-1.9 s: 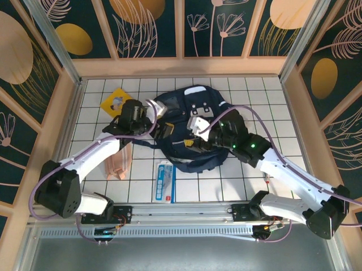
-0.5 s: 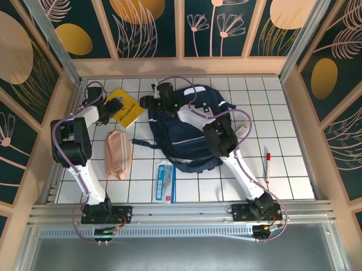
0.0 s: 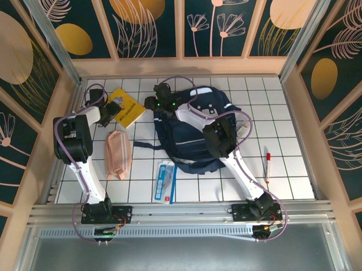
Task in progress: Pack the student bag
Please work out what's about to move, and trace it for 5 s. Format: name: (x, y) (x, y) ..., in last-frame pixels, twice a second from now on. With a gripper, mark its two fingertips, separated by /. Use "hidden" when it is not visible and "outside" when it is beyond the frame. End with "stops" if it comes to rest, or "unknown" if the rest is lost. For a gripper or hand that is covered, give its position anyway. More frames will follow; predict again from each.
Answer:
navy backpack: (195, 129) (195, 129) (193, 128) (192, 130) (191, 131) (192, 131) (193, 130) (190, 126) (187, 126) (189, 126) (191, 127)
robot's left gripper: (108, 120)/(117, 111) (112, 117)/(119, 109) (112, 117)/(119, 109) (110, 117)/(118, 111) (98, 116)/(107, 110) (100, 113)/(110, 106) (103, 117)/(113, 109) (108, 119)/(116, 112) (110, 118)/(115, 114) (112, 118)/(118, 115) (115, 123)/(123, 118)
robot's right gripper: (148, 103)/(155, 104) (141, 105)/(148, 107) (141, 104)/(147, 106) (139, 111)/(143, 112) (134, 116)/(140, 117) (134, 127)/(143, 127) (138, 125)/(147, 125) (136, 113)/(144, 113) (134, 114)/(139, 115) (136, 123)/(141, 123) (139, 125)/(145, 126)

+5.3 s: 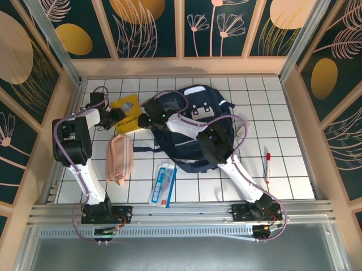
yellow book: (127, 113) (128, 113) (128, 110) (130, 104) (132, 98) (165, 98) (198, 99) (211, 99) (237, 103) (253, 105) (243, 105)
robot's left gripper: (115, 124)/(124, 118) (116, 123)/(122, 118) (130, 125)/(134, 121) (129, 117)/(130, 115) (125, 106)/(126, 105) (168, 120)/(169, 119) (196, 121)/(197, 121) (202, 121)/(202, 120) (197, 135)/(206, 138) (200, 150)/(207, 160) (197, 153)/(197, 153)
robot's right gripper: (141, 124)/(145, 124) (144, 123)/(144, 123) (145, 121)/(145, 121) (142, 122)/(146, 122) (146, 114)/(153, 115) (181, 113)/(191, 112) (209, 111)/(214, 115) (211, 112)/(211, 112) (231, 105)/(232, 106) (248, 114)/(249, 115) (242, 116)/(244, 117)

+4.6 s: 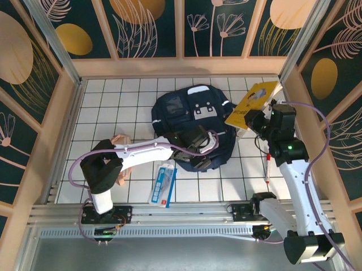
yellow book: (253, 105) (240, 105) (227, 113) (214, 131) (204, 142) (201, 128) (198, 121) (201, 120) stops
navy backpack: (195, 128) (192, 130) (192, 131) (194, 129) (196, 127) (200, 127) (203, 127) (205, 126) (206, 126) (205, 128) (204, 130)
robot's left gripper: (200, 151)/(206, 161) (196, 149)/(196, 149) (186, 104)/(186, 105) (183, 88)/(184, 88) (191, 84)/(191, 84) (201, 89)/(202, 89) (202, 89)/(202, 89) (202, 88)/(202, 88) (204, 92)/(204, 92) stops
robot's right gripper: (247, 114)/(249, 115) (241, 117)/(242, 119) (227, 114)/(228, 115) (211, 135)/(212, 135) (212, 155)/(212, 156) (207, 138)/(207, 140) (202, 123)/(202, 125) (210, 114)/(215, 122) (215, 130)/(220, 131) (209, 151)/(216, 150) (205, 143)/(211, 142)

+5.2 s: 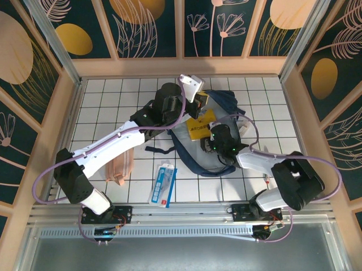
navy backpack: (204, 131) (200, 129) (197, 126) (197, 126) (198, 126) (198, 126) (194, 122) (190, 117) (193, 117) stops
small white eraser: (244, 130) (244, 129) (244, 129) (244, 129) (244, 129) (244, 129) (245, 127) (246, 126) (249, 122) stops
robot's left gripper: (206, 94)/(206, 94) (199, 97)/(203, 99) (149, 99)/(168, 100) (148, 127)/(161, 122) (156, 128)/(165, 125) (161, 129)/(161, 129) (158, 130)/(158, 130) (160, 130)/(160, 129) (169, 133)/(169, 132) stops
robot's right gripper: (203, 141)/(209, 140) (198, 132)/(205, 131) (209, 146)/(216, 145) (196, 153)/(203, 150) (185, 153)/(193, 151) (185, 163)/(194, 160) (196, 157)/(205, 156) (187, 145)/(197, 143) (168, 148)/(175, 149) (173, 141)/(180, 142) (179, 143)/(179, 143)

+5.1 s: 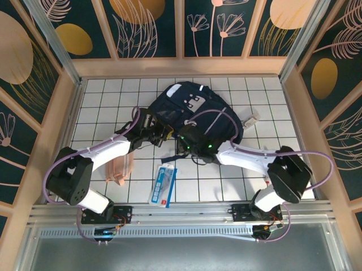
navy backpack: (196, 118) (196, 118) (195, 118) (194, 117) (191, 117) stops
robot's left gripper: (172, 132)/(172, 132) (171, 132)/(171, 132) (171, 134)/(171, 134) (165, 135)/(165, 135) (154, 124)/(161, 120) (161, 147)/(169, 140) (177, 153)/(180, 150) (180, 149)/(180, 149) (179, 150)/(179, 150) (182, 148)/(182, 148) (182, 147)/(182, 147)
robot's right gripper: (180, 143)/(180, 143) (182, 146)/(182, 146) (186, 146)/(186, 146) (205, 156)/(205, 156) (193, 163)/(193, 163) (190, 164)/(190, 164) (190, 162)/(190, 162) (190, 163)/(193, 163) (185, 161)/(191, 160) (187, 154)/(195, 156) (189, 153)/(195, 154)

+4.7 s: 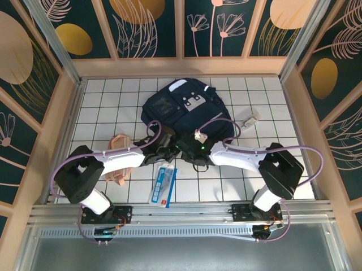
navy backpack: (189, 117) (189, 117) (189, 116) (189, 116) (188, 116) (188, 117) (188, 118) (186, 120) (184, 123) (182, 126) (182, 126)
robot's left gripper: (182, 148)/(182, 148) (182, 148)/(182, 148) (182, 148)/(182, 148) (182, 149)/(182, 149) (181, 150)/(181, 150) (181, 150)/(181, 150) (180, 150)/(180, 150) (170, 148)/(171, 148) (155, 134)/(161, 129) (169, 155)/(176, 149) (174, 159)/(174, 159)
robot's right gripper: (187, 154)/(195, 156) (190, 152)/(197, 154) (191, 151)/(196, 151) (189, 153)/(193, 152) (187, 153)/(192, 153) (185, 154)/(187, 154) (187, 153)/(187, 153) (201, 159)/(201, 159) (195, 163)/(195, 163) (185, 163)/(185, 163) (189, 162)/(189, 162)

